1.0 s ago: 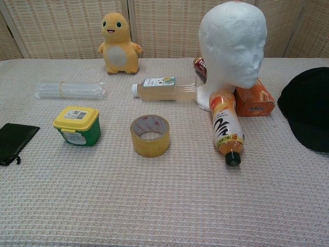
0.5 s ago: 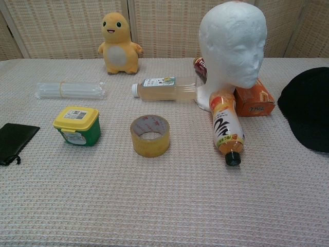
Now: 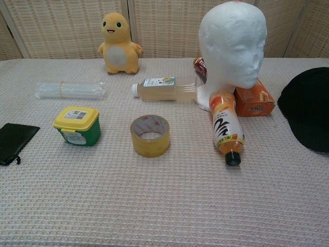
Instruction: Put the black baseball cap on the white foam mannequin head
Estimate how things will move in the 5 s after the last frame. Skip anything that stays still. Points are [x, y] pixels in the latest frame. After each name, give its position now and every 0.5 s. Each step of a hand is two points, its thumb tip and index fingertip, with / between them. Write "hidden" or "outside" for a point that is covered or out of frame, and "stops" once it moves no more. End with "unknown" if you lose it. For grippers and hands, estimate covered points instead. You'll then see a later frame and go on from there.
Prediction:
black baseball cap: [315, 107] [315, 107] [315, 107] [314, 106] [318, 93] [323, 76] [323, 67] [307, 29] [252, 4] [229, 7] [239, 24]
five-fingered robot hand: outside outside outside outside outside outside outside outside outside [232, 10]/[237, 5] [254, 43]/[265, 23]

